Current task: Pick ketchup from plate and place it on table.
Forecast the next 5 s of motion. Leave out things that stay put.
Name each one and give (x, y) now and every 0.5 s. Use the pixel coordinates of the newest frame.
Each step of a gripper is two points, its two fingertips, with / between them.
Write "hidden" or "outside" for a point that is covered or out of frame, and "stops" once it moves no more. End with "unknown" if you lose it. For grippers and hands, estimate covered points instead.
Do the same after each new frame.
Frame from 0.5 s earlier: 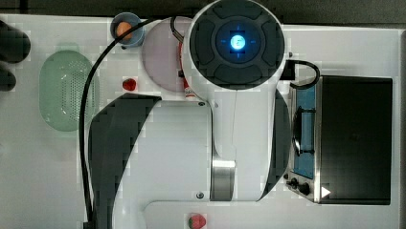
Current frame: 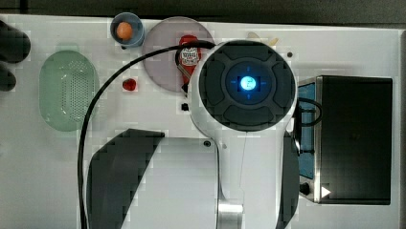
red ketchup bottle: (190, 64) (190, 64) (190, 64) (190, 64) hidden hidden hidden (188, 54) hidden hidden hidden
gripper: (231, 133)/(200, 101) (218, 114)/(189, 88) (211, 102)/(183, 89) (215, 89)/(187, 83) (207, 68)/(181, 64) (203, 75)/(178, 73) (197, 67)/(179, 66) (200, 69)/(182, 67) (218, 71)/(194, 64) (229, 99)/(206, 86) (228, 129)/(211, 118)

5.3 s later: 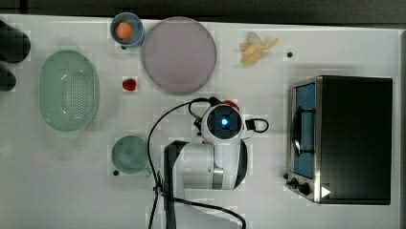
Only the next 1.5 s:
gripper: (224, 141)/(208, 130) (228, 146)/(206, 130) (235, 123)/(209, 104) (249, 108)/(216, 79)

